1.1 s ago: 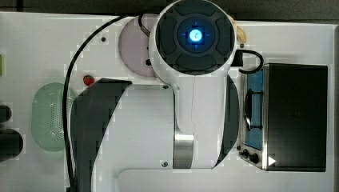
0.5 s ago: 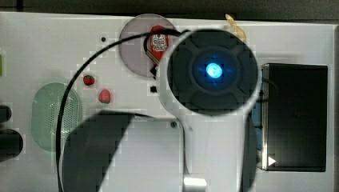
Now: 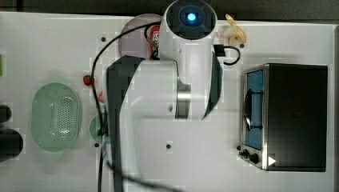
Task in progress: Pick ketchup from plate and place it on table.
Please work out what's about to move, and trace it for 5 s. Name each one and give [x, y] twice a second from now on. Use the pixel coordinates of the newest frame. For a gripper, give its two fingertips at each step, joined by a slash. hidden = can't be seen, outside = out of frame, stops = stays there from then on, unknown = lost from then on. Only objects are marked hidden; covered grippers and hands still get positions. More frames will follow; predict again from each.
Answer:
red ketchup bottle: [159, 45] [159, 45] hidden hidden hidden hidden hidden [166, 71] [173, 87] [181, 102] [182, 118]
gripper: [187, 87]/[162, 70] [179, 83]/[155, 75] [173, 69]/[150, 64] [173, 60]/[152, 56] [171, 57]/[151, 54] [169, 53]/[153, 50] [171, 51]/[155, 48] [174, 56]/[156, 52] [198, 54]/[174, 47] [206, 97]/[187, 89] [191, 125]/[175, 119]

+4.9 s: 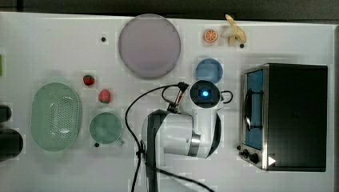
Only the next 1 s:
red ketchup bottle: [183, 117] [181, 124] [179, 130]
gripper: [194, 121]/[178, 115] [190, 123]/[171, 116] [194, 110]/[172, 101]

